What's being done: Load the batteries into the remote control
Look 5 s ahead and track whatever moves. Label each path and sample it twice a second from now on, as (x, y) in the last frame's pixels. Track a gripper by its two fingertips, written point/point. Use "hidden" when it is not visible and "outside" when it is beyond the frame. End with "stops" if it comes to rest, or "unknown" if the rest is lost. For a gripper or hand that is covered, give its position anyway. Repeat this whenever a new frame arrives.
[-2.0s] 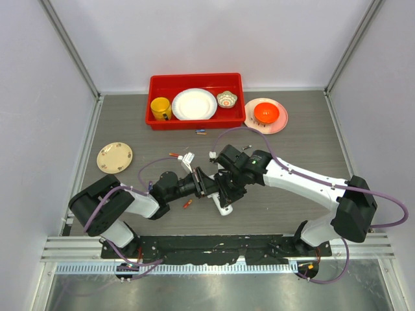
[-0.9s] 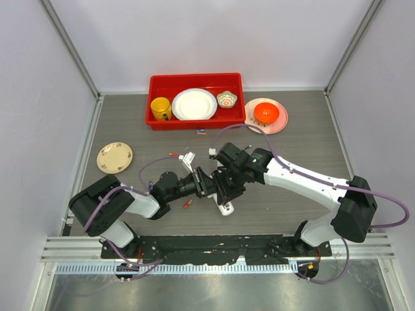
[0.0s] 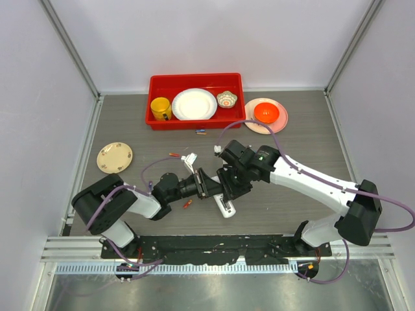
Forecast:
white remote control: (222, 197) (223, 197) (226, 194) (226, 193) (226, 193) (225, 192) (224, 191) (223, 191) (221, 189) (219, 189) (217, 189)
robot's left gripper: (227, 189)/(228, 188) (228, 189)/(229, 188) (232, 185)/(233, 184) (232, 184)/(232, 184) (232, 184)/(232, 184) (232, 184)/(232, 183) (231, 183)/(231, 183) (231, 182)/(231, 181) (230, 179)/(230, 179) (229, 178)/(229, 178) (227, 177)/(228, 177)
robot's right gripper: (225, 201)/(233, 198) (224, 192)/(232, 188) (224, 191)/(237, 186) (224, 197)/(233, 193) (223, 201)/(229, 198) (222, 201)/(228, 199) (221, 201)/(225, 199) (219, 200)/(222, 199) (216, 198)/(219, 197) (213, 197)/(217, 197) (212, 196)/(216, 197)

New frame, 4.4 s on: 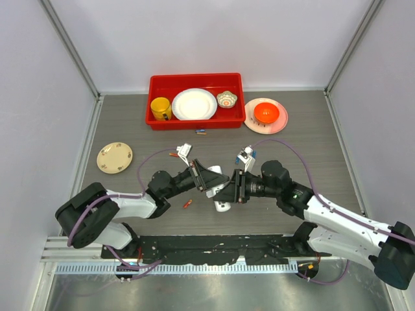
black battery: hidden hidden (220, 203) (220, 203) (219, 202) (219, 202) (218, 201) (216, 198) stops
robot's right gripper: (214, 197)/(217, 197) (212, 196)/(216, 196) (211, 197)/(217, 197) (219, 200)/(225, 198) (220, 200)/(226, 199) (221, 200)/(225, 199) (219, 198)/(222, 198) stops

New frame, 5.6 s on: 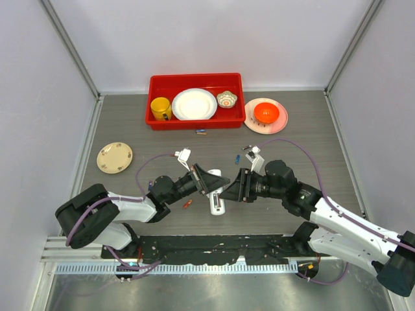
robot's right gripper: (220, 196)/(225, 196) (215, 203)/(222, 202) (215, 205)/(221, 204) (215, 204)/(219, 203) (214, 203)/(218, 203) (213, 202)/(216, 202) (210, 200)/(214, 200) (213, 200)/(218, 199) (215, 203)/(220, 201) stops

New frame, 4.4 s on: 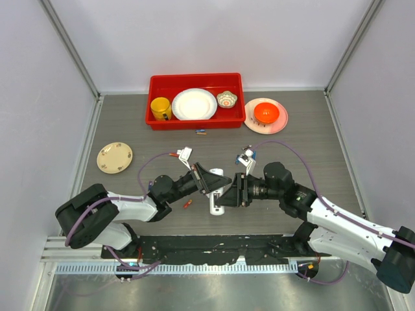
robot's left gripper: (230, 179)/(231, 179) (230, 179)/(231, 179) (230, 178)/(230, 178) (228, 178)/(228, 178) (228, 177)/(228, 177) (228, 177)/(229, 177) (224, 176)/(225, 174) (225, 184)/(225, 183) (225, 186)/(225, 185) (222, 183)/(222, 182) (211, 177)/(211, 177)
robot's right gripper: (216, 202)/(220, 201) (216, 201)/(219, 201) (215, 200)/(218, 200) (216, 198)/(221, 197) (214, 202)/(217, 202) (213, 202)/(214, 202) (217, 204)/(219, 204) (221, 205)/(222, 205) (221, 206)/(223, 206) (222, 194)/(229, 193) (239, 169)/(250, 171)

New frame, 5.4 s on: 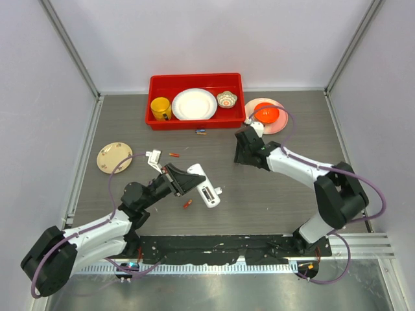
white remote control: (204, 186) (203, 188) (203, 190) (204, 191) (208, 190) (217, 186) (219, 183) stops
black battery: (206, 194) (205, 197) (205, 199) (206, 199) (210, 199) (219, 193) (220, 190) stops
blue battery: hidden hidden (237, 159) (240, 160) (239, 163) (232, 181) (225, 188) (225, 190) (225, 189) (225, 190) hidden
robot's left gripper: (204, 175)/(205, 176) (203, 180)/(204, 180) (203, 180)/(204, 181) (204, 181)/(204, 181) (210, 180)/(211, 180) (218, 176)/(219, 175) (221, 173)/(221, 172) stops
robot's right gripper: (238, 158)/(247, 159) (238, 156)/(244, 156) (237, 157)/(242, 157) (239, 157)/(240, 157) (234, 154)/(235, 154) (229, 174)/(230, 174) (220, 183)/(221, 182) (223, 177)/(224, 176) (223, 179)/(224, 179) (223, 181)/(224, 180) (225, 183)/(226, 182)

